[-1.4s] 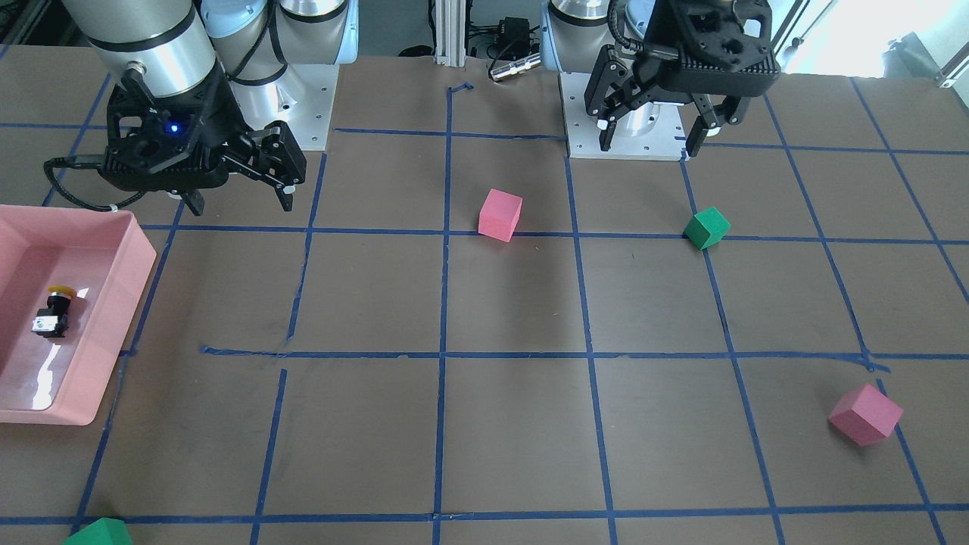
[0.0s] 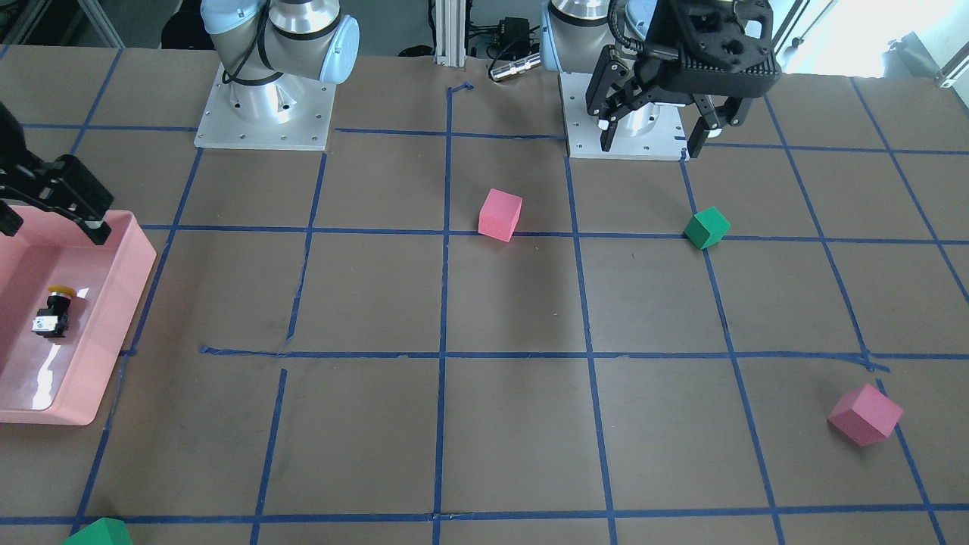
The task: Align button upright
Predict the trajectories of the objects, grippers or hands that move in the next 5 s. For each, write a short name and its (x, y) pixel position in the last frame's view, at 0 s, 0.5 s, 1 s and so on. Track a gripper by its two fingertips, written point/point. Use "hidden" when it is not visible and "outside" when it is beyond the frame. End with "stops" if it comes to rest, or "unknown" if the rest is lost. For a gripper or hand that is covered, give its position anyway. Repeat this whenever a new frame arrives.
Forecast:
robot's right gripper: (105, 238)/(22, 230) (6, 283)/outside (26, 304)/outside (42, 316)/outside (55, 314)/outside (55, 317)/outside (63, 325)/(6, 322) (75, 326)/(20, 323) (80, 326)/(25, 323) (83, 326)/(30, 323) (79, 324)/(40, 322)

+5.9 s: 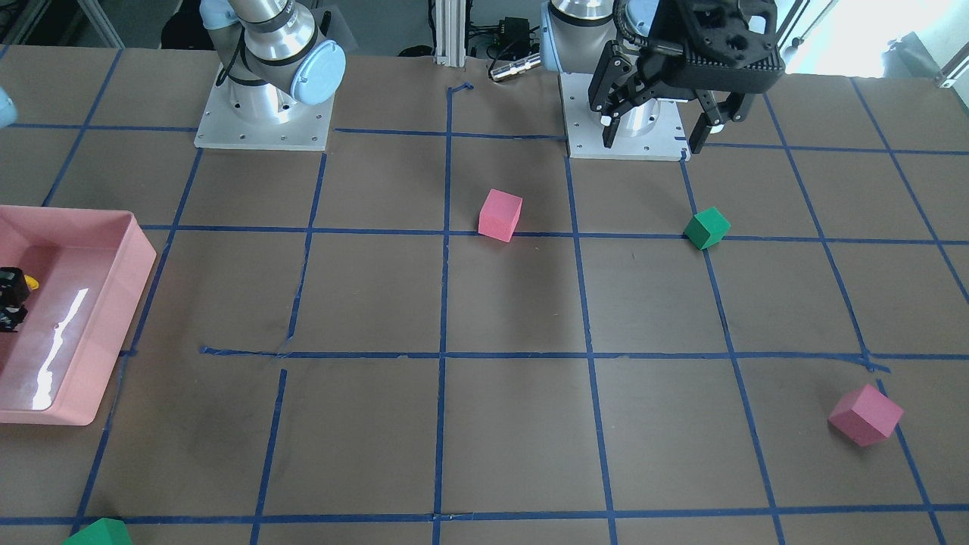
black push button with yellow cap: (12, 300) hidden hidden (318, 348) hidden hidden hidden hidden hidden hidden (453, 330)
robot's left gripper: (690, 140)/(609, 140) (689, 142)/(607, 141) (692, 152)/(610, 152) (698, 160)/(615, 160) (700, 165)/(619, 163) (702, 164)/(620, 162) (702, 171)/(620, 170) stops
robot's right gripper: (20, 319)/outside outside (96, 334)/(55, 340) (295, 352)/(263, 354) (418, 361)/(390, 360) (465, 351)/(440, 351) (470, 348)/(446, 347) (470, 346)/(446, 345) (465, 339)/(442, 338) (478, 335)/(430, 335) (470, 317)/(409, 318)

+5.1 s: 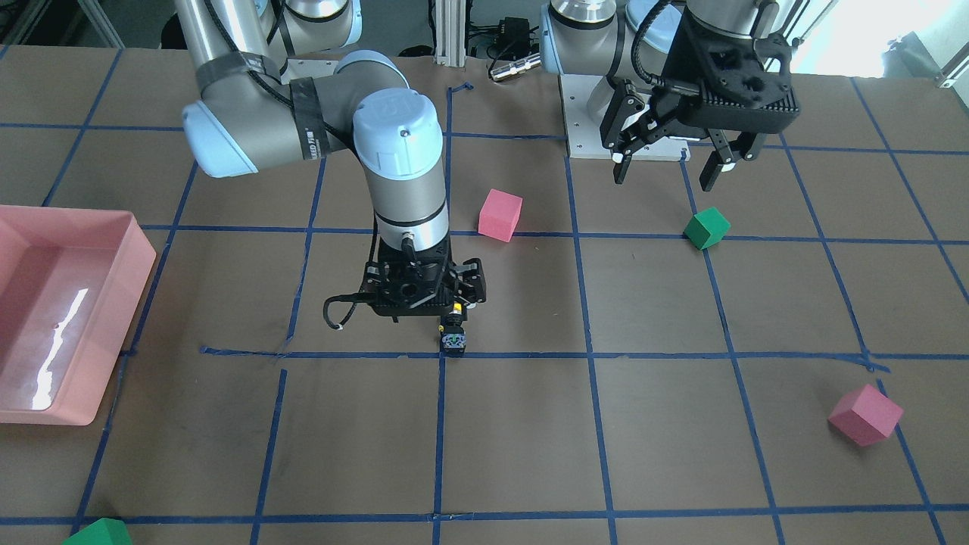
robot's left gripper: (701, 178)/(620, 177) (701, 181)/(620, 179) (699, 183)/(618, 181) (699, 183)/(618, 181) (700, 185)/(619, 184) (701, 187)/(620, 186) (695, 181)/(615, 180) (681, 180)/(603, 178) (639, 198)/(565, 201) (575, 238)/(507, 240) (543, 267)/(483, 272)
robot's right gripper: (460, 314)/(399, 315) (334, 266)/(263, 263) (277, 203)/(201, 194) (265, 199)/(185, 189) (260, 205)/(179, 195) (260, 208)/(179, 198) stops

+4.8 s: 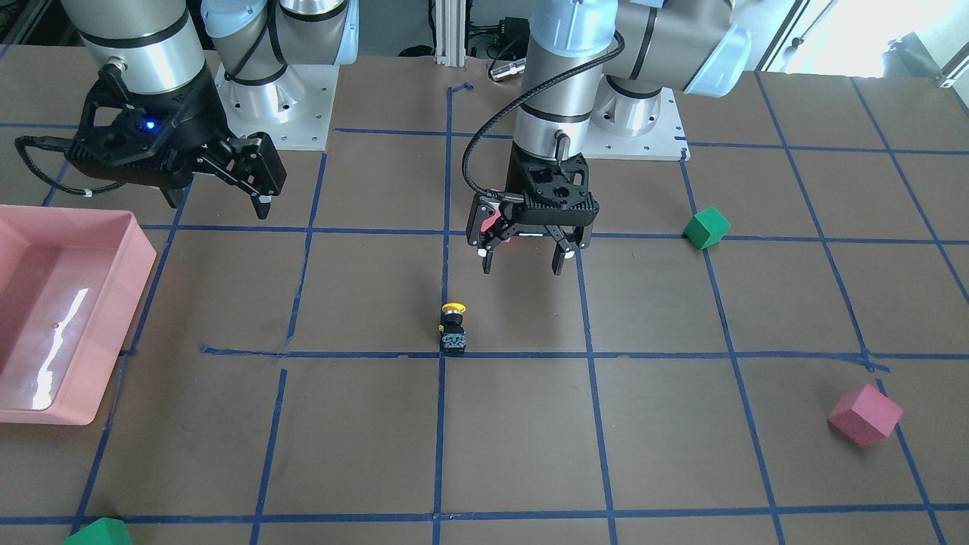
black push button with yellow cap: (453, 330) (453, 330) (453, 330) (453, 330) (453, 330) (453, 330) (457, 335) (461, 339) (457, 342) (449, 347) (441, 351)
robot's left gripper: (556, 258)/(492, 261) (523, 271)/(466, 277) (501, 291)/(448, 296) (488, 299)/(442, 300) (483, 301)/(445, 301) (472, 306)/(452, 306) (487, 335)/(464, 337) (499, 329)/(477, 337) (466, 313)/(453, 330) (454, 325)/(445, 344) (450, 324)/(441, 343)

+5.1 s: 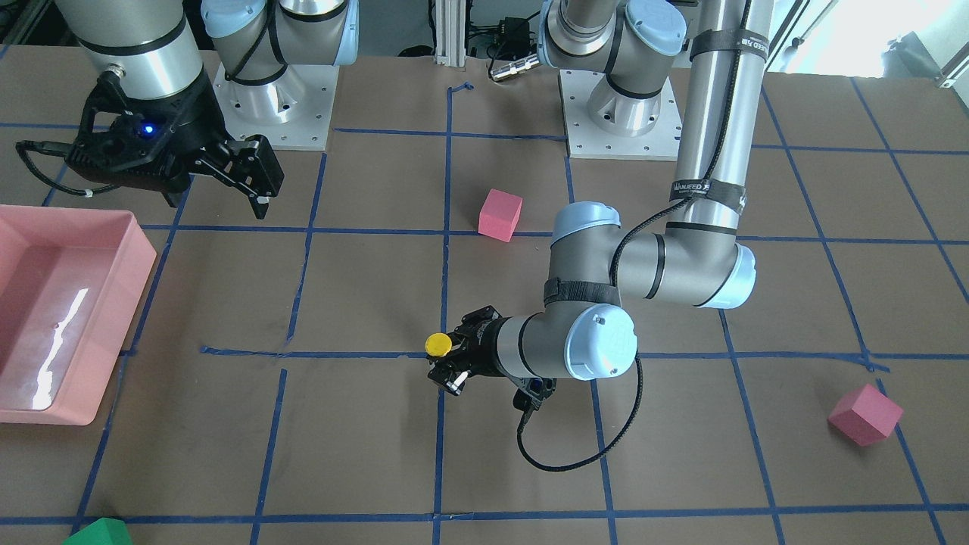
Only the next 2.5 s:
robot's left gripper: (451, 323)/(441, 342) (466, 304)/(440, 350) (490, 292)/(453, 335) (559, 226)/(501, 250) (607, 179)/(534, 177) (658, 191)/(581, 192)

